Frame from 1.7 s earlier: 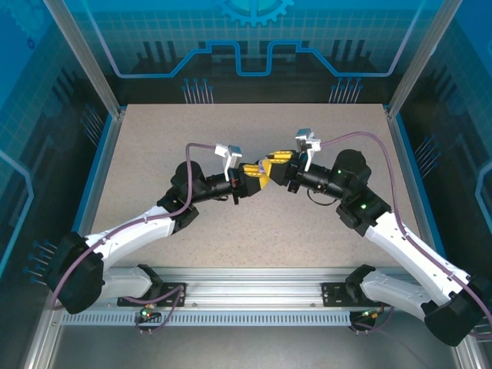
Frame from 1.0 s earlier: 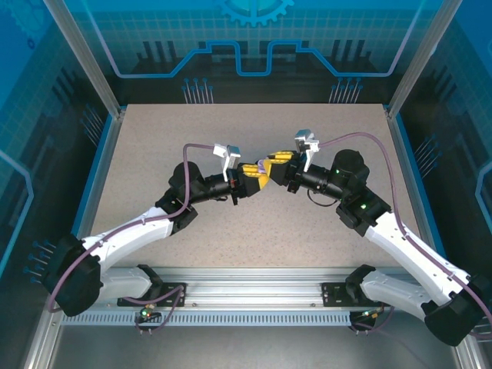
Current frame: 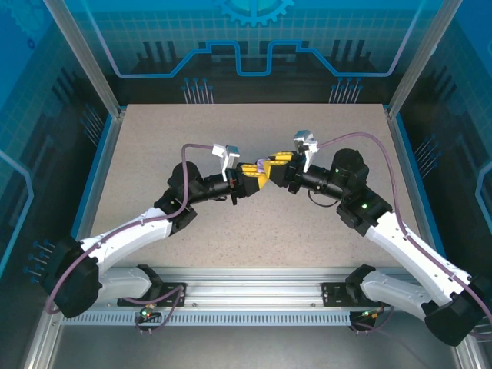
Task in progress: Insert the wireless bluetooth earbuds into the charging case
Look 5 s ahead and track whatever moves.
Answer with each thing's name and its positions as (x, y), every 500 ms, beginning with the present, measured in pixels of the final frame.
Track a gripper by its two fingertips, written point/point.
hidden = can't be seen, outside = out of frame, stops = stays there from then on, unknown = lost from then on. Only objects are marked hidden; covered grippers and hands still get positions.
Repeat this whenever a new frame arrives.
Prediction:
purple charging case: (262, 168) (262, 167) (255, 164) (243, 161) (230, 160) stops
purple earbud: (262, 166) (256, 217) (243, 240) (233, 243) hidden hidden hidden hidden hidden hidden hidden
robot's left gripper: (266, 172)/(267, 176) (266, 172)/(267, 176) (261, 171)/(263, 174) (237, 162)/(240, 165) (227, 164)/(230, 166) stops
robot's right gripper: (265, 163)/(269, 159) (265, 164)/(270, 159) (282, 162)/(291, 159) (276, 198)/(285, 195) (238, 240)/(246, 232) (224, 247)/(233, 239) (233, 244)/(240, 237) (246, 229)/(251, 225) (255, 218)/(264, 211) (265, 211)/(273, 205) (263, 214)/(268, 212)

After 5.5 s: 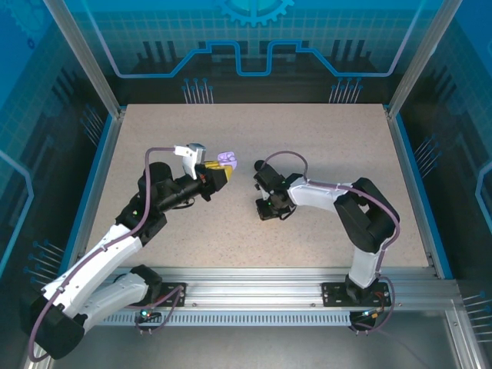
purple charging case: (228, 161) (228, 161) (228, 161) (228, 161) (228, 161) (227, 162) (226, 163) (229, 164) (233, 164) (237, 163) (249, 164)
robot's left gripper: (226, 166)/(229, 168) (226, 167)/(230, 169) (226, 167)/(230, 169) (226, 167)/(230, 169) (226, 166)/(229, 168) (225, 167)/(229, 169) (225, 167)/(229, 169) (225, 168)/(229, 170) (230, 170)/(233, 171) (236, 168)/(239, 169) (249, 170)/(251, 172)
robot's right gripper: (264, 215)/(266, 215) (261, 208)/(265, 206) (253, 199)/(262, 195) (253, 206)/(263, 201) (254, 207)/(263, 203) (255, 207)/(263, 203) (256, 207)/(261, 204) (265, 204)/(269, 202) (272, 186)/(276, 185) (273, 164)/(276, 163) (272, 158)/(275, 157)

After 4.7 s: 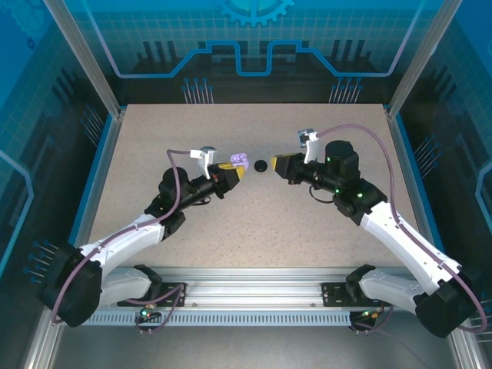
purple charging case: (240, 161) (256, 166) (261, 166) (261, 166) (262, 166) (261, 166) (261, 166) (261, 166) (262, 169) (263, 172) (263, 172)
purple earbud: hidden (266, 161) (260, 163) (261, 162) (261, 162) (261, 163) (261, 164) (261, 164) (260, 167) (260, 171) (262, 171)
robot's left gripper: (239, 166)/(242, 168) (256, 172)/(258, 175) (264, 169)/(265, 173) (264, 170)/(265, 173) (265, 170)/(266, 173) (265, 170)/(266, 173) (264, 171)/(266, 174) (264, 170)/(265, 173) (263, 171)/(264, 174) (264, 176)/(266, 180) (264, 179)/(266, 184)
robot's right gripper: (274, 159)/(277, 159) (270, 156)/(272, 154) (263, 159)/(265, 156) (265, 158)/(267, 155) (265, 158)/(268, 155) (265, 159)/(268, 156) (265, 161)/(268, 158) (264, 161)/(268, 157) (264, 164)/(268, 159) (262, 168)/(266, 164) (268, 168)/(271, 163)

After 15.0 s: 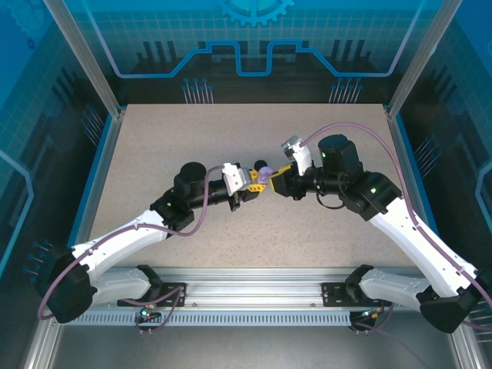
purple charging case: (265, 175) (265, 175) (264, 176) (266, 178) (271, 175) (278, 169) (280, 168) stops
purple earbud: (268, 178) (268, 178) (266, 179) (264, 179) hidden (279, 168) stops
robot's left gripper: (263, 179)/(265, 184) (262, 178)/(264, 184) (262, 180)/(264, 185) (263, 180)/(265, 186) (273, 180)/(275, 185) (277, 173)/(279, 177) stops
robot's right gripper: (270, 180)/(274, 176) (270, 180)/(274, 176) (269, 180)/(273, 176) (267, 180)/(273, 175) (268, 179)/(276, 173) (288, 166)/(298, 160) (292, 168)/(300, 165) (286, 172)/(293, 168) (282, 174)/(290, 169) stops

